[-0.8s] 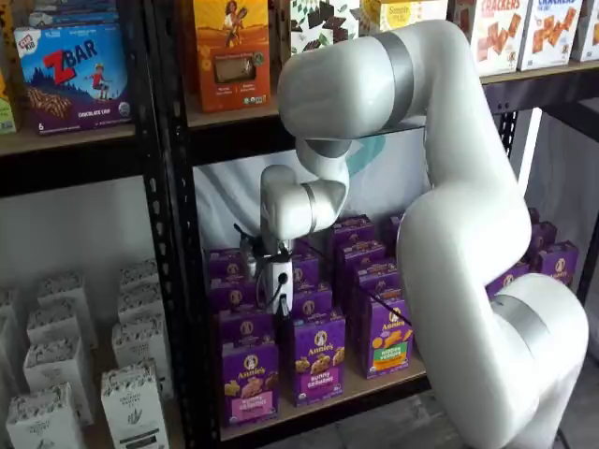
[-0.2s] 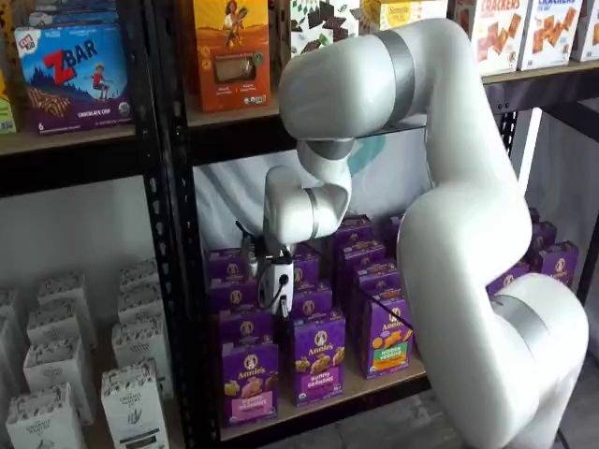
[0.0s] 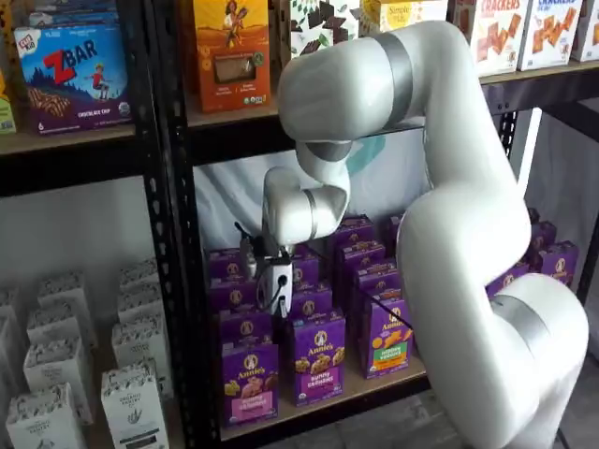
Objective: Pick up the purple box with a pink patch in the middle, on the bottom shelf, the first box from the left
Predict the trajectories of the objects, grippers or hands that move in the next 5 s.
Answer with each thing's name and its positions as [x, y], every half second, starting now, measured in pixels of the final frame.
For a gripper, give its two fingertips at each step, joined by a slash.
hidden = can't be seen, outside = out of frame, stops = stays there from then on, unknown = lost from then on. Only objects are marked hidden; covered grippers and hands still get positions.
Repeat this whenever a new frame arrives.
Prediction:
white gripper with black fingers: [281, 342]/[273, 326] [278, 348]/[270, 330] [274, 354]/[266, 335] [270, 363]/[262, 344] [269, 370]/[261, 351] [269, 375]/[261, 355] [267, 377]/[259, 357] [265, 377]/[256, 358] [263, 378]/[255, 358] [263, 377]/[255, 360] [261, 377]/[256, 365]

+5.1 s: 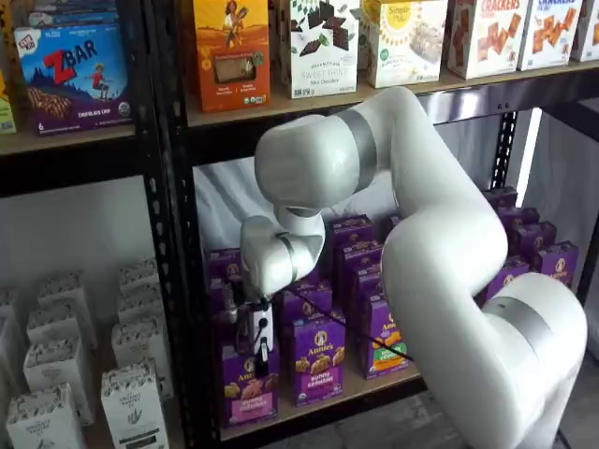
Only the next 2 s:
purple box with pink patch: [251, 384] [251, 384] [253, 384] [263, 382] [275, 379]
white gripper with black fingers: [261, 377]/[256, 366] [261, 375]/[256, 365] [263, 374]/[258, 364] [274, 372]/[270, 362] [287, 369]/[283, 358]

